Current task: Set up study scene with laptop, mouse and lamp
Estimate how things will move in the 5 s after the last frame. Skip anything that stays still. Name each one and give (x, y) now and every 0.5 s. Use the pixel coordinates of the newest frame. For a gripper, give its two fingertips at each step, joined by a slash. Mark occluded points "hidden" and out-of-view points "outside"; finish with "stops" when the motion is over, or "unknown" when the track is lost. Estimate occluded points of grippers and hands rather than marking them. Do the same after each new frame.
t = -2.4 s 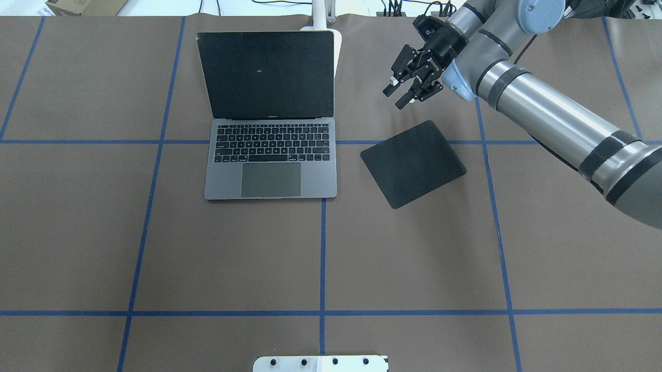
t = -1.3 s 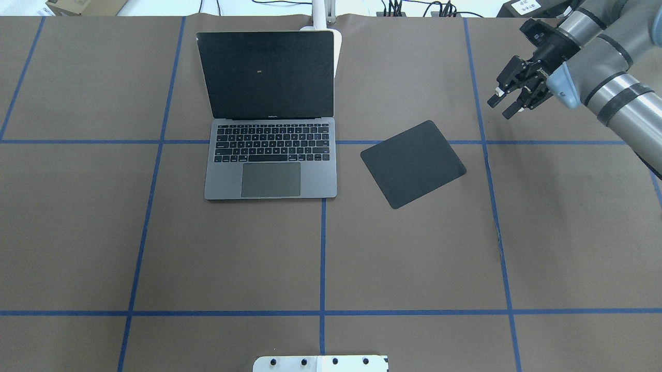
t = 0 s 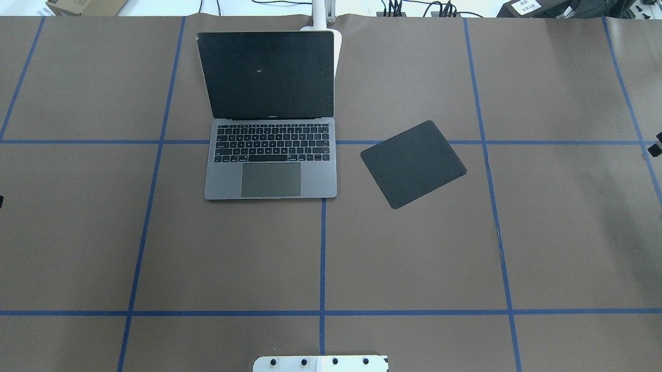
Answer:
robot's left gripper: outside/(0, 209) outside outside outside outside outside outside outside outside outside outside

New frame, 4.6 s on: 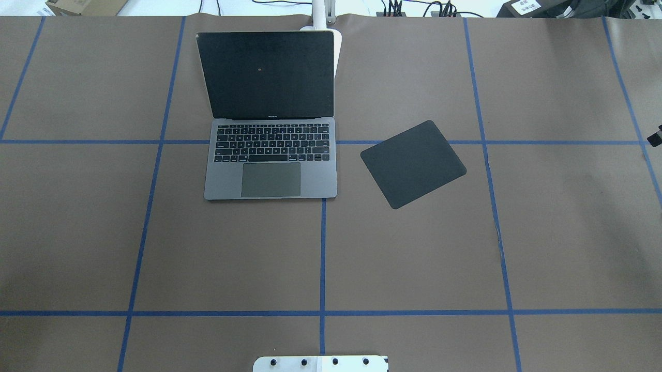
white computer mouse: hidden hidden hidden hidden hidden hidden hidden hidden (16, 366) (51, 341) (91, 302)
robot's left gripper: outside outside outside outside outside outside outside outside outside (40, 354)/(67, 344) (81, 311)/(107, 303)
robot's right gripper: (654, 142)/outside (651, 144)/outside (648, 145)/outside (646, 146)/outside (643, 146)/outside (642, 147)/outside (641, 148)/outside (637, 151)/outside (633, 154)/outside stops

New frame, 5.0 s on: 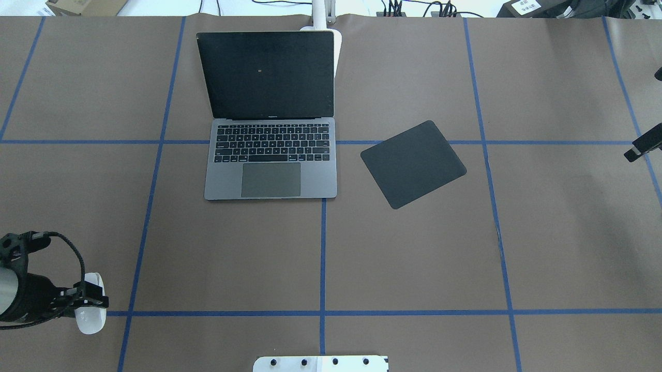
white computer mouse: (90, 303) (142, 263) (225, 219) (291, 189) (354, 161) (403, 145) hidden hidden hidden hidden hidden
robot's left gripper: (80, 312)/(106, 304) (134, 268)/(160, 262) (212, 225)/(238, 221) (293, 186)/(318, 181) (352, 159)/(377, 154) (384, 151)/(408, 147) (394, 159)/(418, 155) (394, 166)/(417, 164) (395, 172)/(418, 169) (395, 174)/(419, 172) (391, 173)/(427, 169)
robot's right gripper: (631, 157)/(661, 146) (629, 157)/(659, 146) (627, 157)/(656, 147) (622, 156)/(651, 145) (620, 154)/(648, 143) (617, 154)/(645, 144) (613, 157)/(640, 147) (611, 159)/(638, 149) stops

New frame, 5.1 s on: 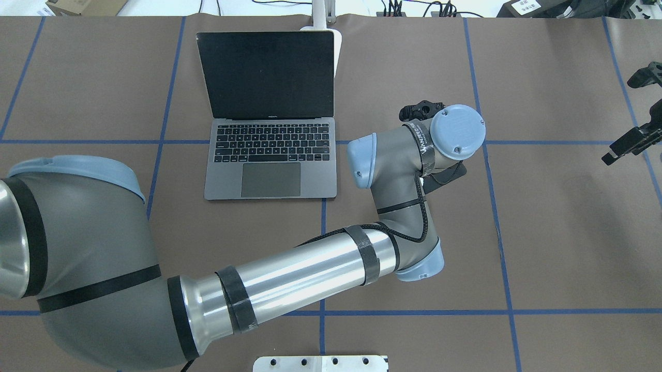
robot's left gripper: (392, 171)/(429, 168) (354, 170)/(393, 167) (260, 154)/(300, 155) (150, 128)/(189, 136) outside/(37, 114) outside outside outside outside outside outside
robot's right gripper: (609, 160)/(635, 150) (611, 156)/(638, 145) (631, 143)/(660, 133) (653, 137)/outside outside outside outside stops

